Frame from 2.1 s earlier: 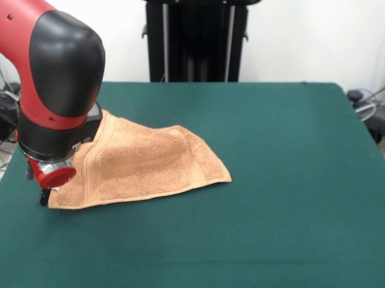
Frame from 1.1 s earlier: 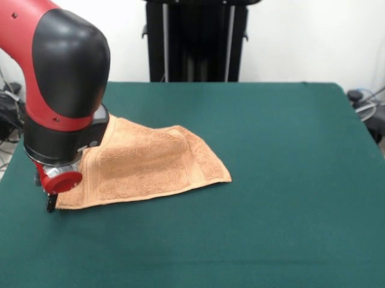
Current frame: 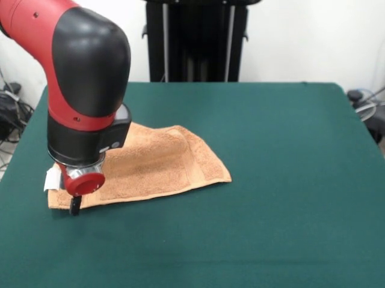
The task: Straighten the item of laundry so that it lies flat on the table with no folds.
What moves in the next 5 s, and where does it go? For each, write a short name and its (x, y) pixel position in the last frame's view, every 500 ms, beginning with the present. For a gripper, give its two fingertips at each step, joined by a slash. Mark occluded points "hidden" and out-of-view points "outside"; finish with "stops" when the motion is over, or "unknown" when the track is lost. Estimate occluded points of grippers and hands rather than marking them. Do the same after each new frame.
gripper: (72, 210)/(63, 191) (67, 205)/(59, 187) (72, 203)/(63, 184) (68, 201)/(59, 183) (57, 208)/(48, 189) (56, 212)/(47, 192) (58, 220)/(49, 201) (58, 223)/(48, 204) (51, 219)/(42, 199) (57, 213)/(47, 193) (59, 208)/(50, 189)

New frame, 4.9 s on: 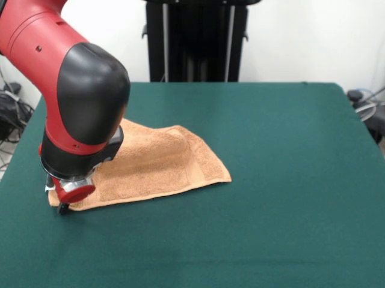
orange towel: (135, 164) (135, 164) (135, 163) (135, 162) (135, 161) (135, 161) (131, 162) (124, 165) (117, 170) (114, 174) (113, 177)
gripper: (58, 209)/(49, 189) (66, 204)/(55, 184) (66, 202)/(56, 182) (61, 199)/(53, 185) (55, 192)/(55, 192) (57, 191)/(57, 191) (50, 191)/(50, 191) (29, 188)/(29, 188) (15, 188)/(15, 188) (9, 193)/(9, 193) (7, 196)/(7, 196)

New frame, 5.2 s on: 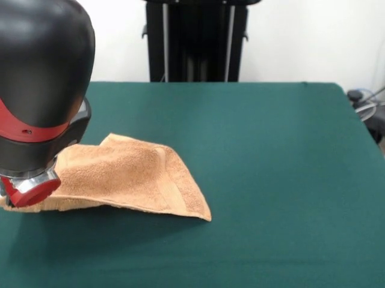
orange towel: (112, 178) (111, 175) (110, 174) (108, 179) (107, 191) (107, 196) (105, 203) (102, 209) (102, 212) (105, 221) (105, 221)
gripper: (6, 199)/(6, 199) (11, 195)/(11, 195) (25, 180)/(25, 180) (58, 182)/(58, 182) (91, 208)/(91, 208) (109, 225)/(109, 225) (93, 239)/(93, 239) (54, 266)/(54, 266) (45, 272)/(45, 272) (57, 282)/(37, 262) (60, 278)/(40, 258)

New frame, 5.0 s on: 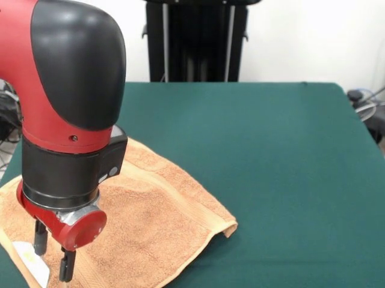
gripper: (60, 278)/(40, 258) (79, 245)/(60, 227) (99, 211)/(81, 195) (99, 196)/(82, 180) (115, 192)/(98, 178) (128, 188)/(112, 175) (134, 192)/(117, 179) (135, 197)/(118, 185) (150, 191)/(133, 180) (164, 169)/(149, 160) (157, 184)/(139, 175)

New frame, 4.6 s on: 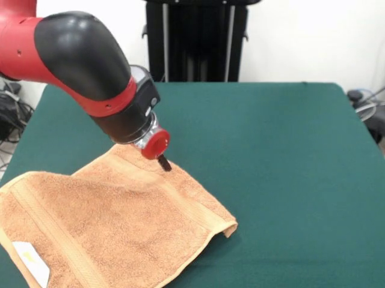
gripper: (166, 168)/(151, 159) (157, 189)/(138, 180) (165, 201)/(143, 191) (147, 193)/(127, 182) (125, 199)/(107, 188) (119, 200)/(102, 188) (113, 171)/(98, 158) (119, 161)/(104, 148) (132, 163)/(116, 150) (140, 166)/(125, 153) (153, 177)/(136, 165)

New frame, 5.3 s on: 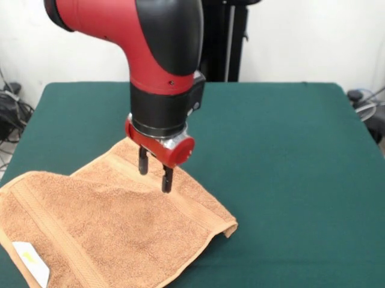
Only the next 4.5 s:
gripper: (162, 188)/(145, 175) (174, 205)/(156, 192) (180, 218)/(161, 204) (192, 228)/(173, 213) (208, 230)/(188, 215) (207, 227)/(188, 212) (212, 222)/(192, 208) (217, 223)/(197, 209) (231, 226)/(211, 212) (255, 229)/(233, 215)

